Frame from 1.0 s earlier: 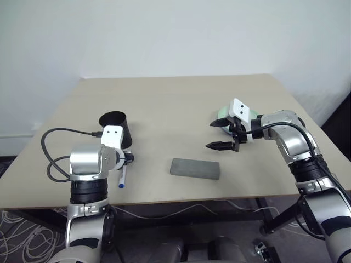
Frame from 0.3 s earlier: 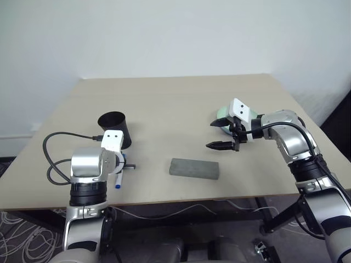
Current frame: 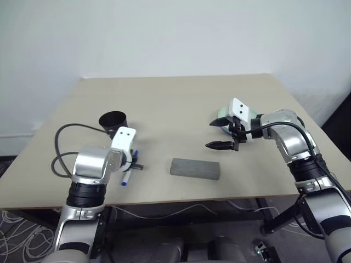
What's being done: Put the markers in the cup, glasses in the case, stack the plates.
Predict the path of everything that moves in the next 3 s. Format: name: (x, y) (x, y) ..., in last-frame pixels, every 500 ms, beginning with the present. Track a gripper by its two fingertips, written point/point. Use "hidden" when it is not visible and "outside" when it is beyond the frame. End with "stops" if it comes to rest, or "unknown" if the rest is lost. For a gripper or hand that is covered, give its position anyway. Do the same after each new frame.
white marker with blue cap: (130, 168) (161, 118) (111, 79) (110, 95) (112, 109) (118, 120) (122, 129)
left gripper: (130, 159)/(136, 160) (165, 107)/(168, 108) (109, 67)/(114, 66) (107, 82)/(112, 81) (106, 93)/(115, 93) (103, 95)/(122, 97) (104, 98)/(131, 101)

